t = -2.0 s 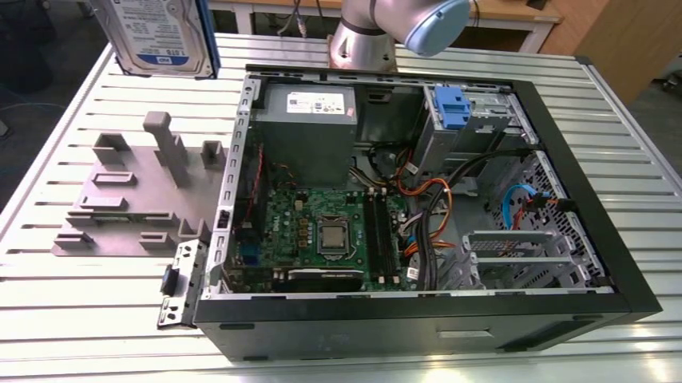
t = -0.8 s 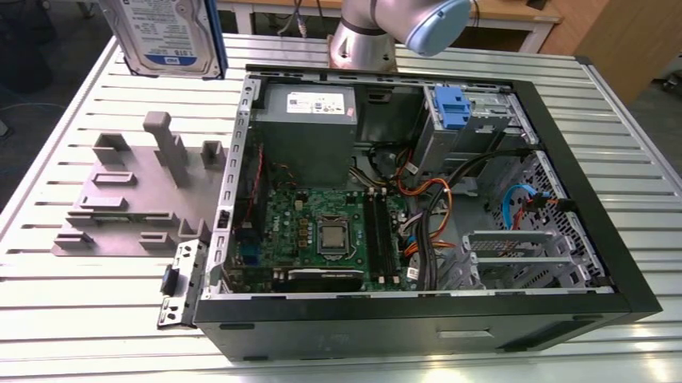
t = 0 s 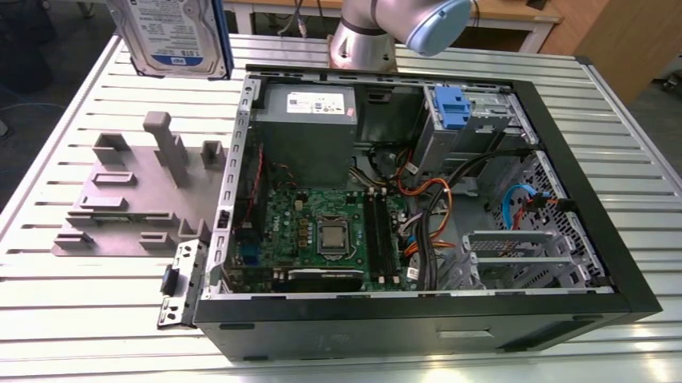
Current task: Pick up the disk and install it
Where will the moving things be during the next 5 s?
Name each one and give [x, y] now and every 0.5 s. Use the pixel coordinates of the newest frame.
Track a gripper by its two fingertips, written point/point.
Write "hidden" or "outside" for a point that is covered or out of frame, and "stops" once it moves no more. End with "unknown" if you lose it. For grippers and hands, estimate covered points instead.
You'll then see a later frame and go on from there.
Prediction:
hard disk in blue caddy: [168, 18] [170, 18] [172, 18] [174, 18] [176, 18] [179, 18] [181, 19] [182, 20] [182, 21] [185, 22] [188, 23]

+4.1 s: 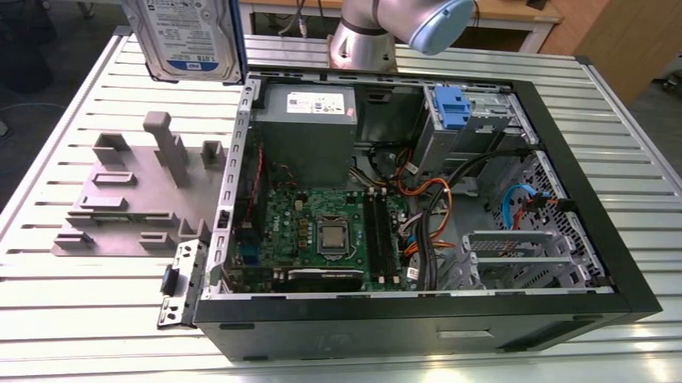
hard disk in blue caddy: [182, 21] [185, 22] [189, 23] [192, 23] [195, 24] [196, 24] [201, 24] [205, 25] [210, 26] [213, 27] [215, 29]

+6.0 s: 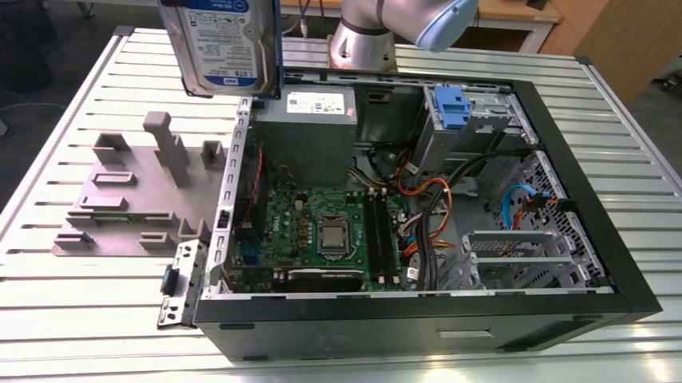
hard disk in blue caddy: [221, 32] [231, 33] [242, 34] [253, 35] [255, 35] [255, 35] [258, 35] [261, 36] [264, 36] stops
gripper: outside/[177, 4] outside/[190, 7] outside/[205, 9] outside/[213, 10] outside/[213, 10] outside/[213, 10] outside/[217, 11] outside/[220, 11] outside/[222, 11] stops

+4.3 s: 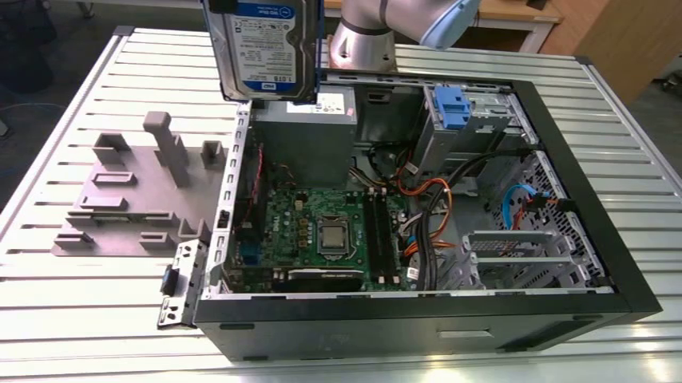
hard disk in blue caddy: [265, 36] [267, 36] [269, 37] [270, 37] [272, 37] [275, 37] [279, 37] [286, 38] [297, 39] [306, 39] [308, 39]
gripper: outside/[224, 11] outside/[227, 11] outside/[229, 11] outside/[230, 11] outside/[232, 11] outside/[234, 12] outside/[238, 12] outside/[247, 12] outside/[263, 13] outside/[270, 14] outside/[271, 14]

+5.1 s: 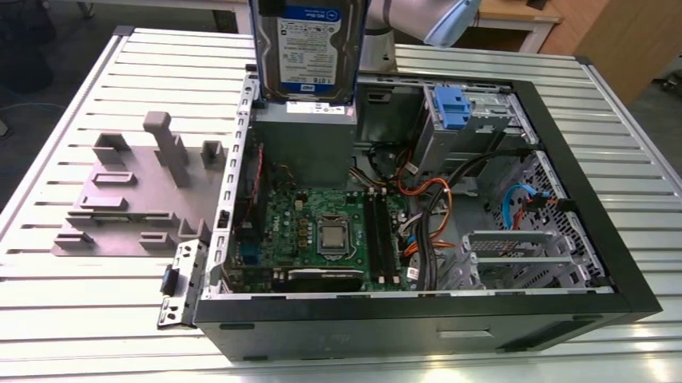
hard disk in blue caddy: [309, 39] [309, 41] [309, 42] [315, 43] [324, 43] [335, 44] [345, 44] [352, 44] [356, 44] stops
gripper: outside/[271, 14] outside/[272, 14] [274, 2]/[271, 17] [277, 3]/[275, 19] [288, 4]/[286, 20] [298, 5]/[297, 20] [309, 5]/[308, 21] [318, 6]/[317, 22] stops

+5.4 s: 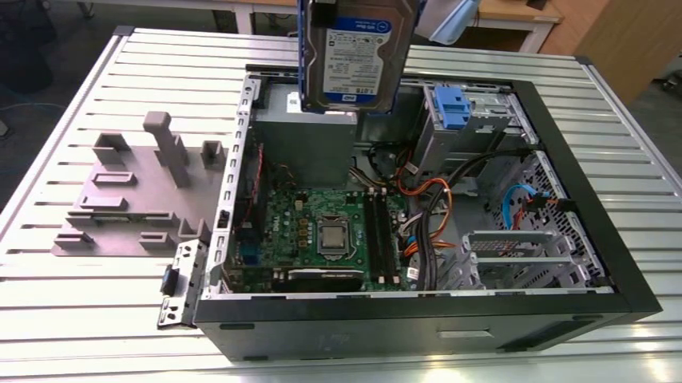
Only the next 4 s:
hard disk in blue caddy: [357, 47] [358, 51] [359, 57] [360, 63] [361, 69] [362, 74] [363, 79] [365, 82] [368, 83]
gripper: [322, 9]/[322, 25] [322, 14]/[322, 30] [322, 21]/[322, 37] [322, 27]/[322, 44] [322, 33]/[322, 51] [322, 39]/[322, 58] [322, 44]/[322, 63] stops

